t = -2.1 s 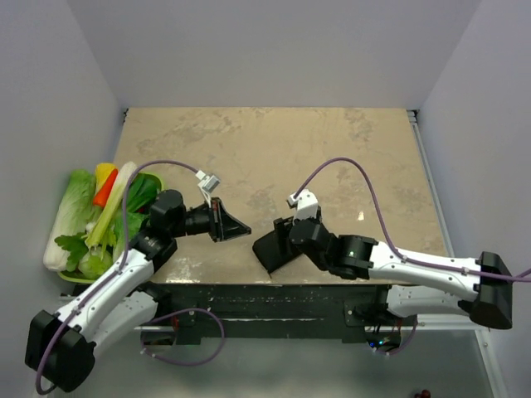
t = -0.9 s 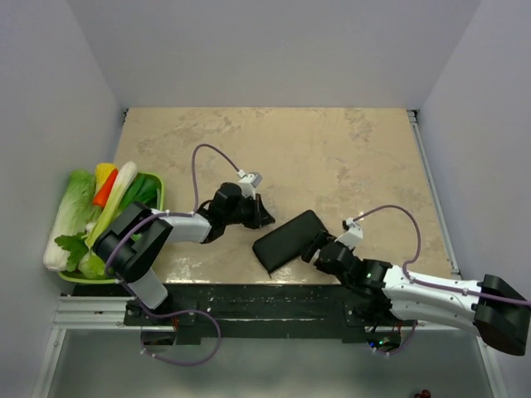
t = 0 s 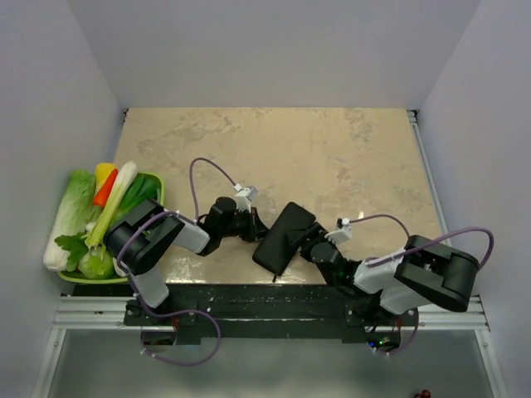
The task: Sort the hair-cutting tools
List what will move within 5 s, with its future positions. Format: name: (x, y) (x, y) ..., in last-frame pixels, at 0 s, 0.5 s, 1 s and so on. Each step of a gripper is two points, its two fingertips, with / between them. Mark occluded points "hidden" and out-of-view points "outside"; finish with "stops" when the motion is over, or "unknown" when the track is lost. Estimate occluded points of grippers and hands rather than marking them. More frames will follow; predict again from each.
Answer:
black zippered tool case: (284, 238) (285, 236) (285, 234) (285, 228) (282, 205) (284, 201) (293, 194) (298, 197) (291, 214) (277, 219) (275, 215)
robot's left gripper: (272, 233)/(272, 233) (274, 233)/(274, 233) (275, 232)/(275, 232) (278, 233)/(278, 233) (273, 244)/(273, 244) (268, 241)/(268, 242) (269, 241)/(270, 248) (276, 247)/(270, 256) (279, 233)/(266, 246) (280, 229)/(266, 243) (276, 232)/(274, 234)
robot's right gripper: (287, 231)/(299, 241) (286, 235)/(297, 239) (287, 232)/(291, 233) (286, 225)/(289, 224) (284, 201)/(287, 199) (287, 196)/(291, 194) (300, 187)/(303, 185) (309, 192)/(311, 189) (296, 208)/(297, 206) (281, 212)/(283, 209) (281, 210)/(283, 207)

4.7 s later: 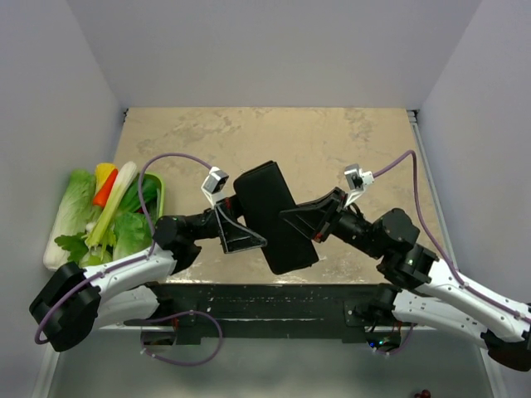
black zippered tool case: (275, 218) (275, 214) (278, 230) (285, 235) (308, 221) (320, 198) (321, 181) (312, 177) (309, 167) stops
robot's left gripper: (279, 230)/(267, 241) (277, 231)/(275, 233) (277, 246)/(274, 250) (280, 249)/(278, 253) (274, 228)/(271, 246) (260, 225)/(262, 240) (263, 231)/(262, 245) (276, 219)/(274, 242) (272, 210)/(284, 230) (272, 201)/(288, 221) (278, 208)/(284, 215)
robot's right gripper: (281, 211)/(282, 208) (281, 209)/(284, 205) (271, 234)/(274, 216) (267, 238)/(268, 224) (292, 220)/(297, 207) (304, 185)/(313, 178) (315, 163)/(324, 156) (300, 160)/(309, 155) (301, 146)/(312, 145) (296, 147)/(309, 147) (296, 147)/(308, 147)

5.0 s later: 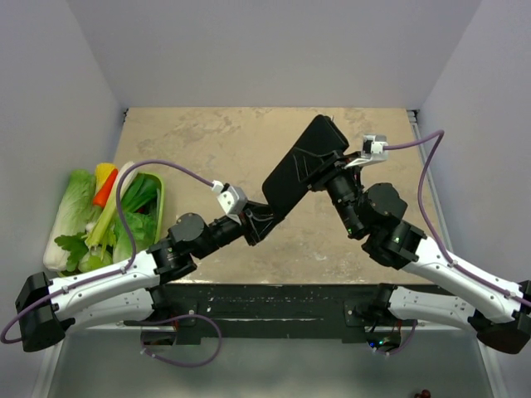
black zippered tool case: (305, 167) (308, 164) (308, 166) (310, 173) (313, 185) (305, 170) (301, 158) (295, 159) (292, 160) (294, 161) (301, 171)
robot's left gripper: (278, 208)/(284, 215) (282, 216)/(282, 216) (279, 217)/(279, 217) (273, 215)/(273, 215) (276, 213)/(276, 213) (268, 206)/(283, 230) (273, 209)/(288, 235) (274, 206)/(289, 232) (279, 209)/(289, 228) (284, 215)/(284, 215) (280, 212)/(280, 213)
robot's right gripper: (296, 147)/(308, 147) (300, 145)/(312, 145) (298, 146)/(310, 146) (297, 157)/(310, 154) (301, 168)/(314, 164) (293, 152)/(308, 149) (288, 139)/(303, 137) (282, 141)/(297, 138) (278, 143)/(292, 140) (280, 143)/(294, 140) (290, 151)/(304, 147)

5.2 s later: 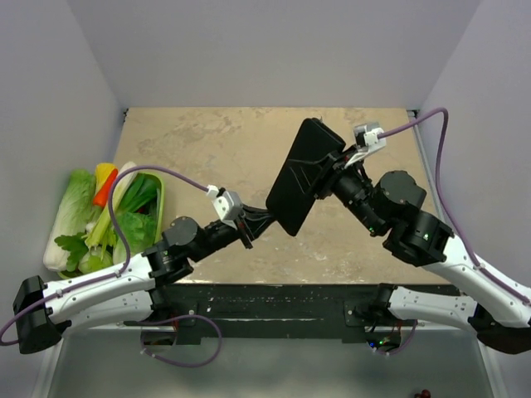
black zippered tool case: (305, 176) (305, 194) (310, 226) (322, 259) (328, 279) (322, 287) (312, 286) (295, 256) (290, 240) (292, 239) (295, 240)
robot's left gripper: (278, 212)/(278, 212) (282, 220)/(282, 220) (292, 244)/(292, 245) (296, 238)/(296, 239) (291, 249)/(291, 249) (282, 259)/(282, 259) (273, 257)/(273, 258) (270, 214)/(270, 214) (267, 212)/(267, 213) (279, 215)/(279, 215) (284, 222)/(284, 223)
robot's right gripper: (291, 160)/(304, 155) (288, 183)/(299, 174) (292, 225)/(299, 213) (307, 265)/(311, 252) (311, 287)/(314, 274) (311, 298)/(312, 288) (302, 296)/(303, 289) (281, 257)/(284, 252) (280, 242)/(294, 233) (295, 238)/(316, 227) (297, 230)/(324, 217)

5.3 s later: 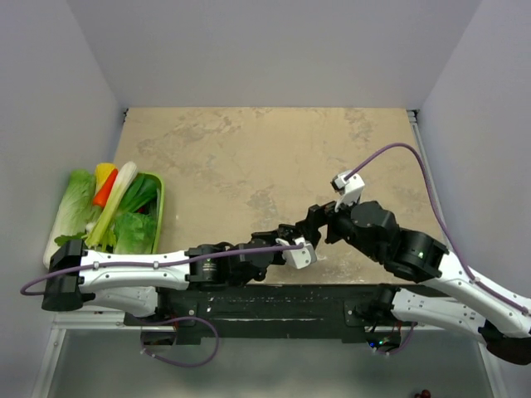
robot's right gripper: (297, 222)/(325, 210) (292, 219)/(319, 206) (304, 216)/(308, 214) (290, 224)/(290, 224) (287, 228)/(287, 228) (287, 231)/(287, 231) (288, 232)/(288, 232) (287, 225)/(287, 225) (287, 228)/(287, 228) (288, 228)/(288, 228) (298, 231)/(298, 231)

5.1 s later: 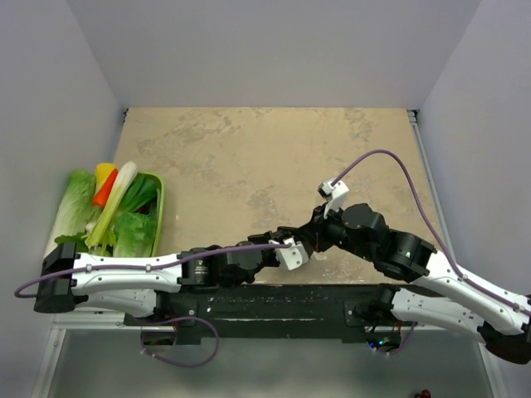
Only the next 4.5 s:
robot's right gripper: (298, 229)/(298, 229) (291, 228)/(291, 228) (286, 230)/(286, 230) (291, 230)/(291, 230) (288, 231)/(288, 231) (285, 226)/(285, 226) (287, 227)/(287, 227) (287, 231)/(287, 231) (291, 230)/(309, 216) (303, 248)/(323, 234)

